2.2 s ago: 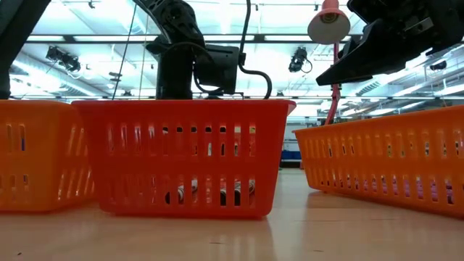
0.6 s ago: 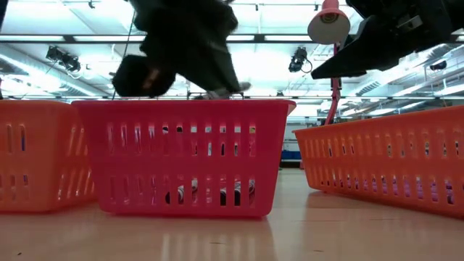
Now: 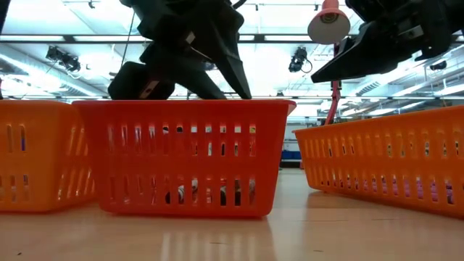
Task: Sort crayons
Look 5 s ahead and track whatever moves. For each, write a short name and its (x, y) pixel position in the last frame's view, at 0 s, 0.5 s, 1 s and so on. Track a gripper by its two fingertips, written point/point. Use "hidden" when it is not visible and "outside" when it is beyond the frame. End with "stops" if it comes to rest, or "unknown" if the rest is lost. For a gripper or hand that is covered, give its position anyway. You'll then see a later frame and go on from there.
dark crayon with grey wrapper: (225, 188) (167, 190) stops
robot's left gripper: (232, 111)/(246, 97) (228, 83)/(242, 68) (185, 126)/(187, 126) (191, 143)/(184, 146) (184, 165)/(174, 168) (180, 167)/(171, 169) (179, 173)/(169, 174) (167, 180)/(166, 180) (170, 172)/(167, 173) (183, 138)/(180, 139) (239, 68)/(236, 72)
robot's right gripper: (317, 77)/(313, 79) (323, 78)/(317, 80) (325, 83)/(319, 85) stops

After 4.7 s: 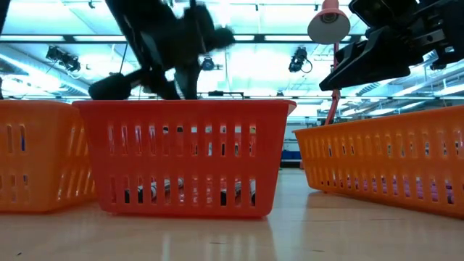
dark crayon with grey wrapper: hidden (253, 33) (246, 28) (243, 24) (224, 66) (206, 155) (207, 184) (210, 192) stops
robot's left gripper: (200, 120)/(197, 122) (253, 39)/(251, 42) (242, 34)/(240, 36) (250, 15)/(250, 15) (235, 58)/(237, 54) (196, 111)/(209, 99) (214, 103)/(230, 89) (202, 139)/(213, 136) (205, 156)/(216, 155) (206, 162)/(215, 163) (205, 166)/(212, 167)
robot's right gripper: (328, 85)/(322, 87) (327, 86)/(321, 87) (327, 86)/(321, 87) (327, 86)/(321, 87) (326, 83)/(319, 85) (324, 80)/(318, 82) (325, 80)/(319, 82) (330, 78)/(322, 80) (333, 72)/(325, 76) stops

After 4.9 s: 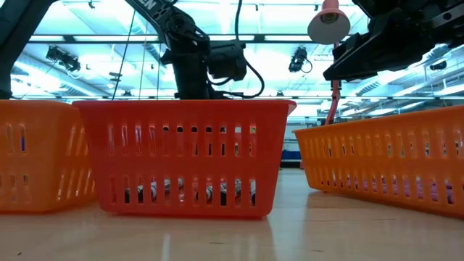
dark crayon with grey wrapper: (210, 192) (210, 192) (210, 192) (210, 192) (210, 192) (214, 192) (218, 192) stops
dark crayon with grey wrapper: hidden hidden hidden hidden (223, 41) (204, 99) (186, 156) (175, 191) stops
robot's left gripper: (206, 164)/(214, 164) (199, 174)/(204, 176) (190, 170)/(191, 170) (221, 115)/(221, 115) (233, 40)/(229, 41) (248, 61)/(244, 64) (245, 76)/(234, 85) (229, 88)/(219, 94) (236, 110)/(235, 110) (220, 149)/(222, 149) (219, 158)/(226, 158)
robot's right gripper: (334, 72)/(326, 75) (334, 72)/(326, 76) (335, 74)/(327, 77) (336, 75)/(327, 79) (335, 75)/(326, 78) (334, 74)/(326, 77) (326, 72)/(319, 76) (314, 46)/(310, 52) (311, 54)/(308, 59) (320, 75)/(317, 78) (325, 74)/(321, 78)

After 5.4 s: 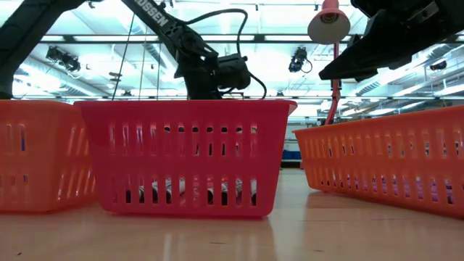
robot's left gripper: (219, 164)/(226, 165) (213, 166)/(220, 167) (204, 167)/(209, 169) (204, 148)/(207, 150) (209, 125)/(210, 128) (181, 122)/(177, 123) (212, 124)/(209, 126) (220, 141)/(226, 142) (220, 163)/(231, 164) (214, 170)/(223, 172) (216, 170)/(219, 171)
robot's right gripper: (325, 71)/(321, 75) (324, 70)/(320, 74) (325, 70)/(320, 74) (325, 71)/(321, 75) (330, 68)/(325, 73) (335, 64)/(328, 70) (361, 85)/(352, 89) (369, 83)/(359, 88) (369, 83)/(359, 87) (370, 86)/(360, 89) (371, 87)/(361, 91)

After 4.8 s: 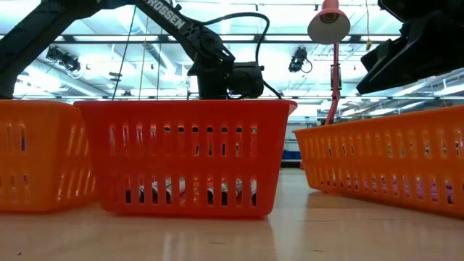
dark crayon with grey wrapper: hidden hidden hidden hidden hidden hidden hidden (250, 95) (233, 95) (215, 94) (206, 100)
robot's left gripper: (216, 170)/(220, 172) (219, 163)/(221, 164) (210, 158)/(212, 158) (203, 160)/(209, 163) (201, 172)/(205, 174) (203, 174)/(203, 175) (211, 154)/(211, 154) (248, 95)/(248, 94) (293, 1)/outside (226, 73)/(223, 70) (210, 104)/(203, 105)

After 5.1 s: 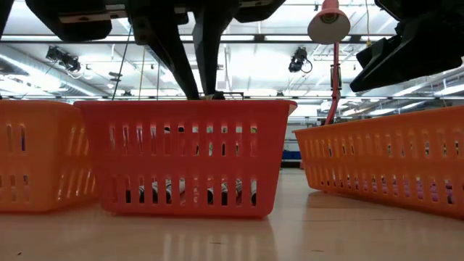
dark crayon with grey wrapper: (207, 103) (197, 188) (192, 190) stops
dark crayon with grey wrapper: hidden hidden hidden hidden hidden hidden hidden hidden hidden (251, 79) (244, 63)
robot's left gripper: (210, 103)/(200, 105) (242, 87)/(222, 96) (239, 89)/(233, 91) (205, 153)/(208, 155) (214, 161)/(216, 162) (202, 173)/(204, 174) (199, 180)/(199, 181) (206, 173)/(206, 173) (222, 142)/(222, 142) (249, 86)/(246, 86) (233, 76)/(228, 78)

